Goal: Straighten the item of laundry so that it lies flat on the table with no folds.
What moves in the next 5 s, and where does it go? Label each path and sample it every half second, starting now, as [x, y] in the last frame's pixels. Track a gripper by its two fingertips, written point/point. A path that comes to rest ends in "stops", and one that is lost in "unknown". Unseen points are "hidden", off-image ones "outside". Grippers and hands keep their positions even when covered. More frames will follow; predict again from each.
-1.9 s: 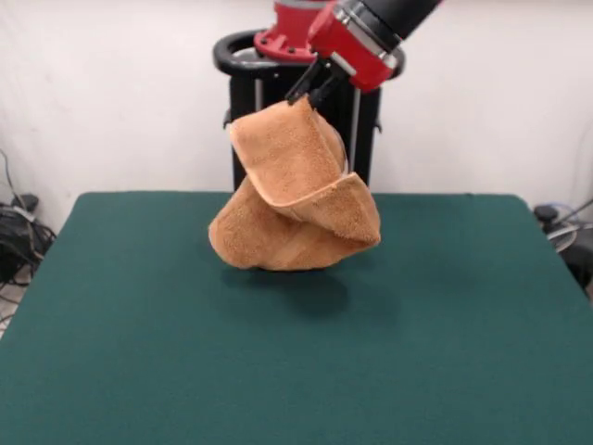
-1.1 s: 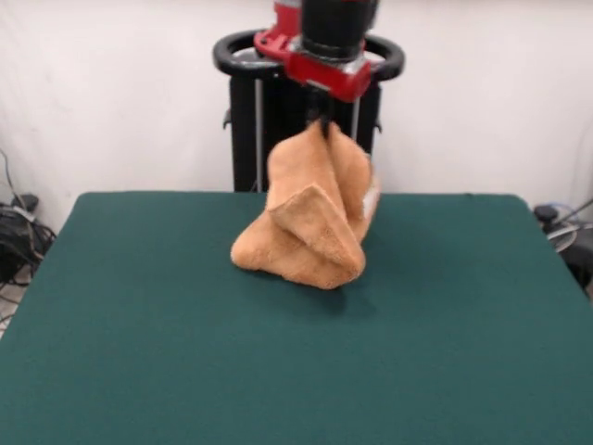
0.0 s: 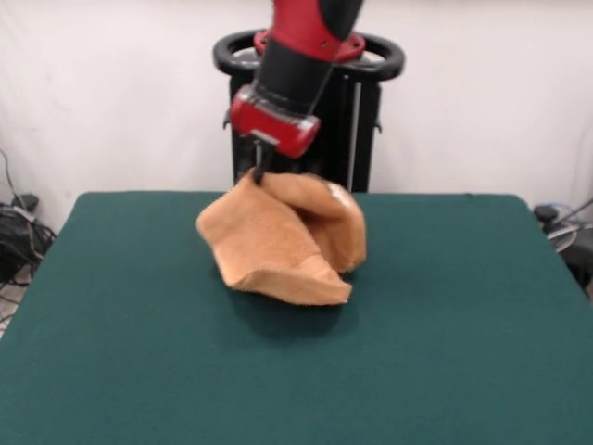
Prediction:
orange towel: [282, 238] [241, 256] [227, 262] [224, 267] [238, 275] [250, 279] [252, 278] [253, 269] stops
gripper: [259, 180]/[259, 180] [195, 202]/[195, 202] [168, 222]/[168, 222] [166, 238]/[166, 238] [186, 234]/[186, 234] [209, 234]/[209, 234] [214, 232]/[214, 232] [216, 218]/[215, 217] [236, 209]/[209, 203] [246, 228]/[217, 224] [266, 280]/[235, 277]

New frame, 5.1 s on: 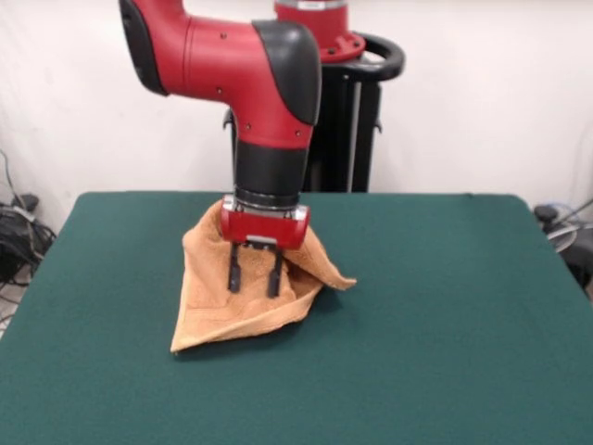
orange towel: [254, 273] [248, 270] [242, 272] [235, 279] [231, 281] [230, 275] [234, 269] [245, 268] [260, 263] [263, 251] [260, 242]
gripper: [269, 287]/[238, 283] [253, 291]/[253, 291] [240, 293]/[240, 293] [213, 317]/[213, 317] [206, 319]/[206, 319] [203, 291]/[203, 291] [237, 237]/[237, 237] [272, 243]/[272, 243] [302, 253]/[302, 253] [313, 218]/[313, 218] [303, 198]/[303, 198]

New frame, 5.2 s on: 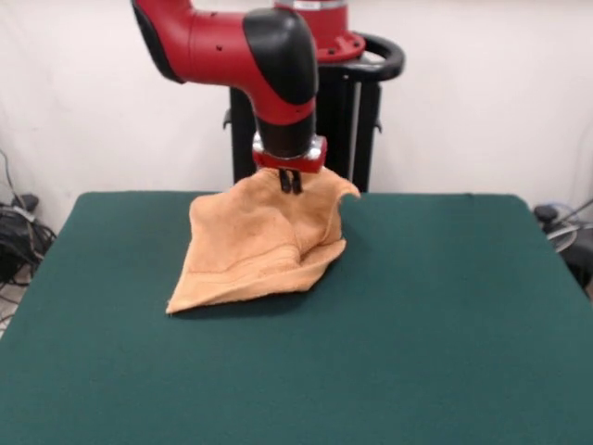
orange towel: [259, 238] [262, 214] [264, 212] [261, 223] [259, 227] stops
gripper: [297, 189]/[297, 189] [294, 171]/[294, 171] [304, 176]/[304, 176] [294, 214]/[294, 214] [288, 219]/[288, 219] [275, 216]/[275, 216] [254, 206]/[254, 206] [240, 238]/[240, 238] [240, 259]/[240, 259] [225, 265]/[225, 265] [176, 264]/[176, 264]

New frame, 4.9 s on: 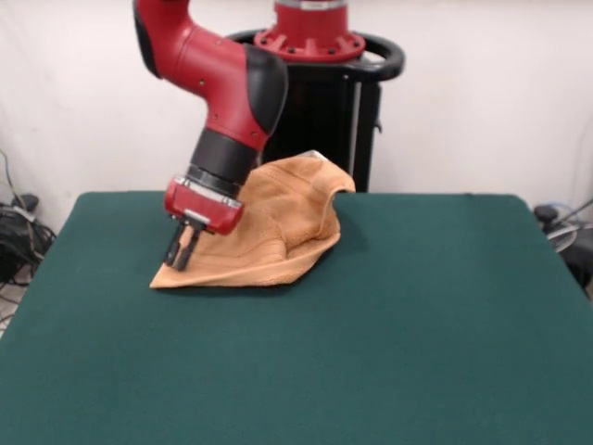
gripper: [186, 267]/[186, 267] [168, 263]/[168, 263] [169, 222]/[169, 222] [169, 221]/[169, 221] [199, 246]/[199, 246] [227, 255]/[227, 255] [223, 258]/[223, 258] stops

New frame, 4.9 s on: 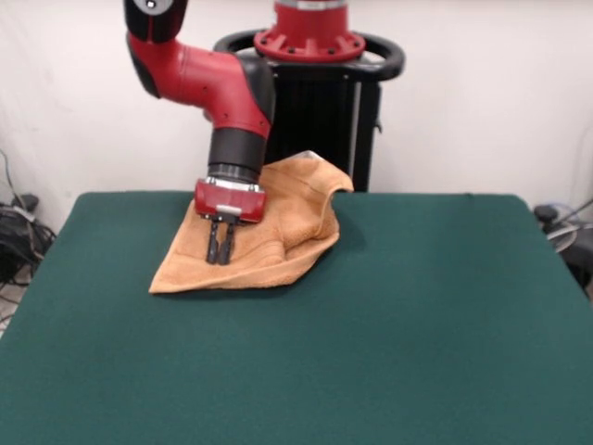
orange towel: [254, 231] [254, 232] [253, 233] [239, 249] [218, 283] [206, 302] [190, 324] [178, 333] [180, 329] [181, 328] [184, 326]
gripper: [222, 260]/[222, 260] [221, 262]/[221, 262] [221, 263]/[221, 263] [214, 277]/[214, 277] [178, 324]/[178, 324] [165, 346]/[165, 346] [141, 377]/[141, 377] [121, 391]/[121, 391] [127, 356]/[127, 356] [158, 328]/[158, 328] [221, 300]/[221, 300]

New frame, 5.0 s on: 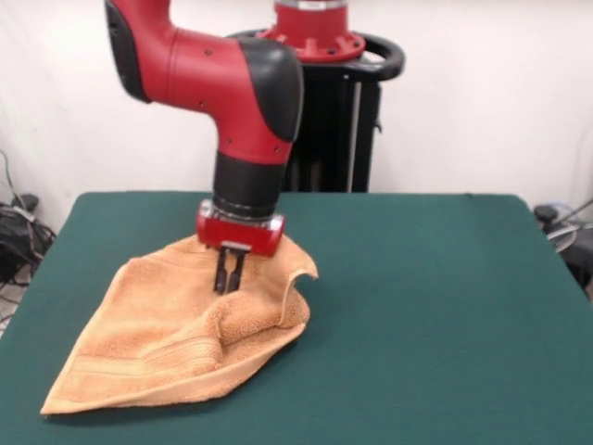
gripper: [221, 300]/[221, 300] [259, 250]/[259, 250] [276, 244]/[276, 244] [318, 260]/[318, 260] [336, 266]/[336, 266] [334, 259]/[334, 259] [337, 251]/[337, 251] [367, 259]/[337, 257] [332, 253]/[304, 248] [314, 269]/[285, 263] [309, 290]/[281, 284]

